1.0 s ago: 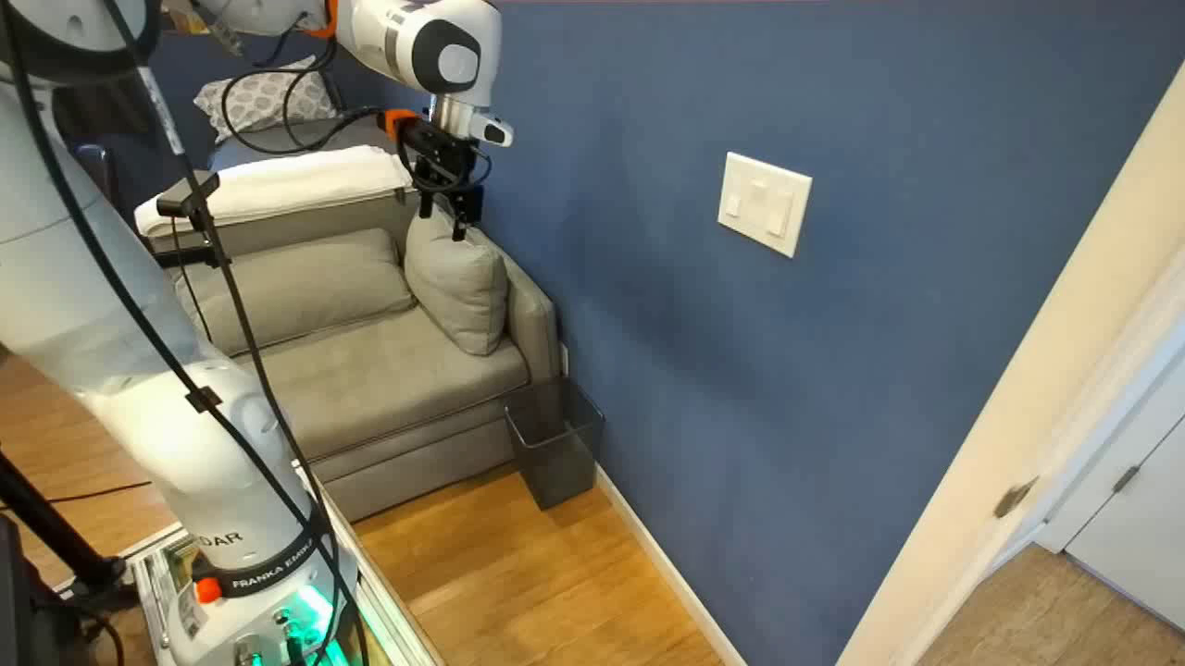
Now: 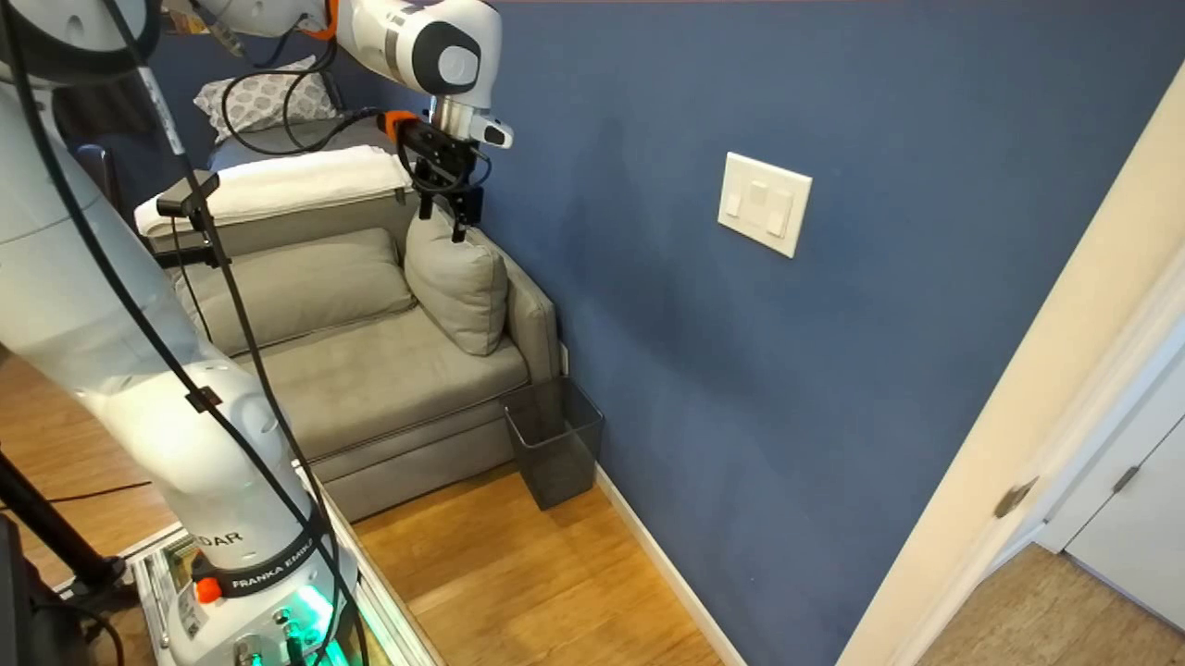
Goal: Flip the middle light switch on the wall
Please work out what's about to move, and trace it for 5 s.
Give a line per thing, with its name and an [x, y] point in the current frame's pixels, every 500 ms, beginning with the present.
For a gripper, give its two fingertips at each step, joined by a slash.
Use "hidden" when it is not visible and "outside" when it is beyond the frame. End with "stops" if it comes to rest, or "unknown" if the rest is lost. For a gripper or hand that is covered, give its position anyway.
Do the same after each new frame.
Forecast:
gripper: [457, 240]/[427, 219] [457, 240]/[427, 219] [459, 240]/[428, 219] [489, 229]/[460, 207] [563, 192]/[538, 163] [619, 182]/[591, 155] [671, 185]/[644, 170] [696, 199]/[687, 194] [711, 201]/[711, 201] [732, 203]/[732, 203] [745, 197]/[745, 197]

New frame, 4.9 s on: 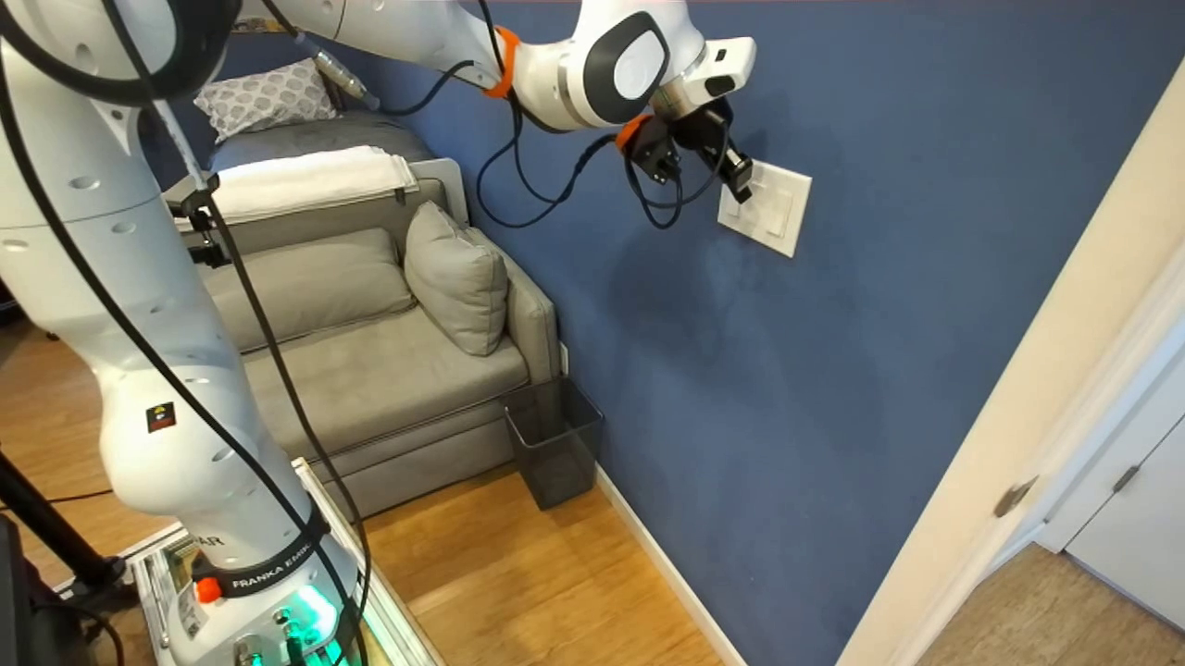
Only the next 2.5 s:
gripper: [744, 198]/[744, 198] [750, 197]/[749, 197] [748, 202]/[748, 202] [714, 228]/[709, 225] [677, 221]/[659, 210] [647, 216]/[617, 200]

